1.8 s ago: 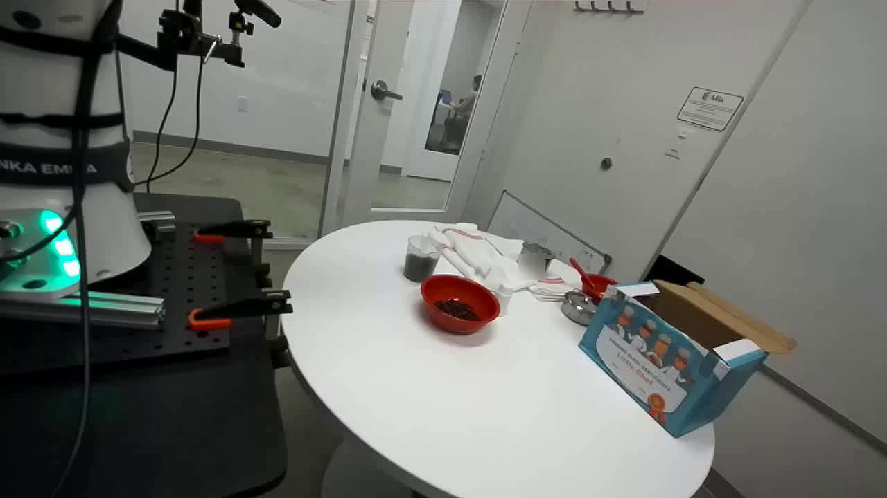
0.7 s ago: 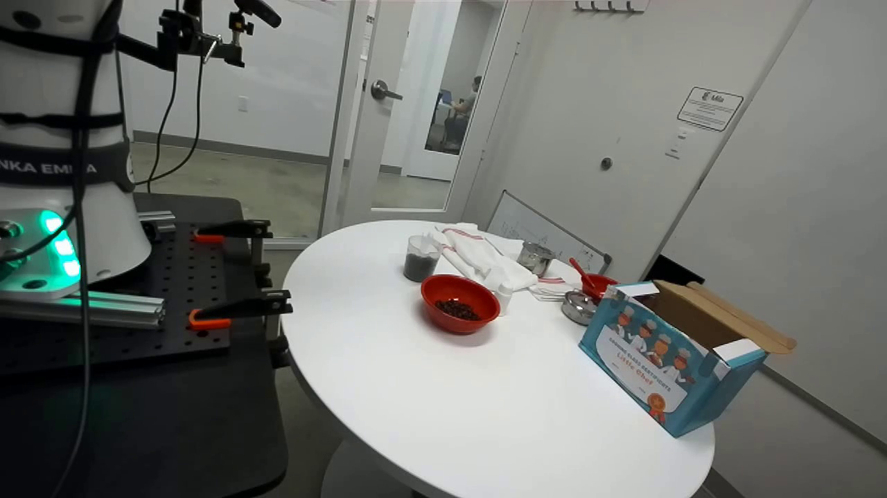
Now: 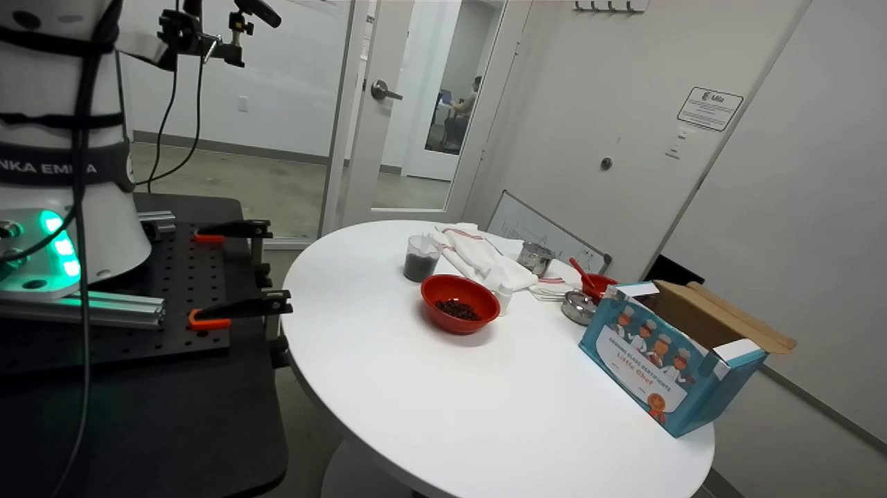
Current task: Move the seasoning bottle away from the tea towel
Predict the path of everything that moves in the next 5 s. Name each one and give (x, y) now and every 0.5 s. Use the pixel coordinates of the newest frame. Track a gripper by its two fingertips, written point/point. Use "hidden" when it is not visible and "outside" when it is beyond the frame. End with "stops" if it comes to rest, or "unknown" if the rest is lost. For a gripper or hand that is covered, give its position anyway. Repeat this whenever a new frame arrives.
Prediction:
gripper: outside outside outside outside outside (361, 3)/outside (396, 12)/(371, 7) (414, 16)/(390, 12) (465, 52)/(444, 50) (488, 112)/(467, 108) (491, 117)/(471, 113)

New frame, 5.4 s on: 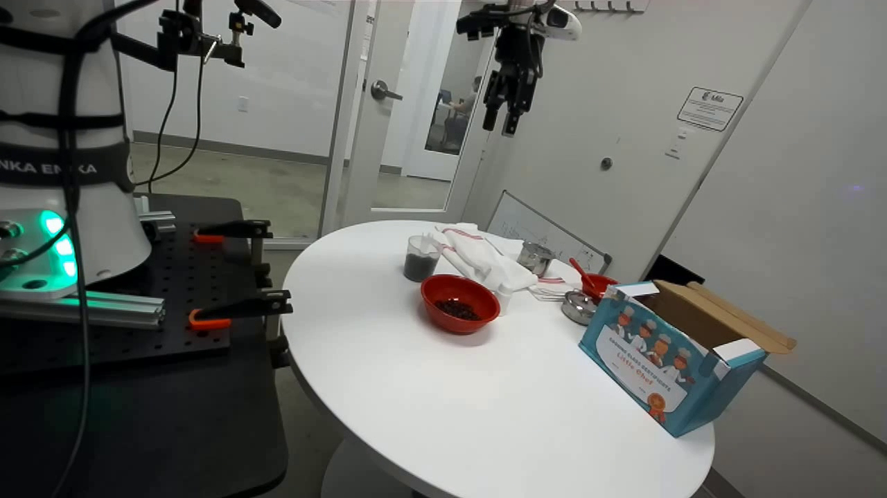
gripper: (509, 138)/(490, 132) (526, 176)/(505, 166) (539, 214)/(517, 202) (537, 250)/(516, 237) (536, 252)/(515, 239) (536, 260)/(515, 247) (536, 278)/(514, 265) (531, 289)/(509, 276) (522, 292)/(503, 278) (514, 298)/(500, 286) (505, 303)/(497, 296)

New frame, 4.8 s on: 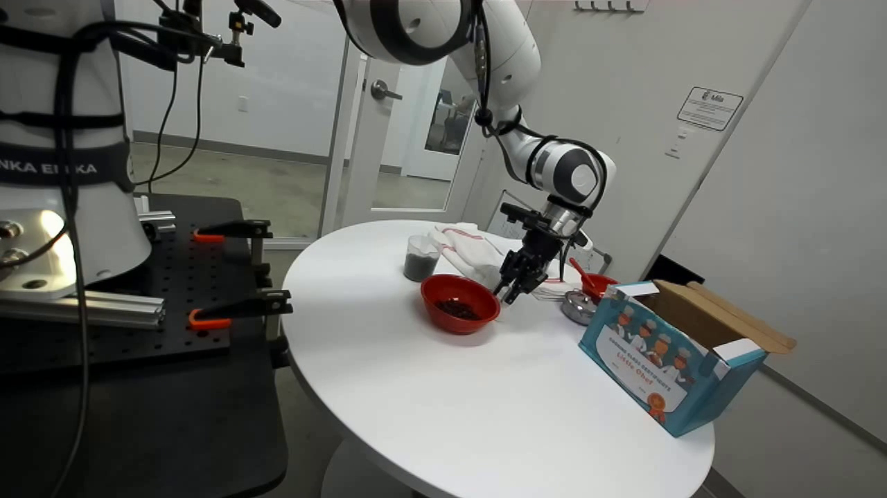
small white seasoning bottle: (500, 299) (517, 282) (534, 266) (553, 263) (561, 292) (537, 331) (503, 347) (494, 364) (499, 373) (505, 381) (507, 377)
gripper: (505, 304)/(497, 296) (508, 297)/(500, 290) (537, 263)/(528, 257) (563, 254)/(554, 248) (561, 290)/(558, 284) (536, 328)/(540, 321) (497, 340)/(506, 336) (489, 354)/(499, 352) (499, 372)/(509, 369) (504, 380)/(525, 372) (517, 387)/(535, 368)

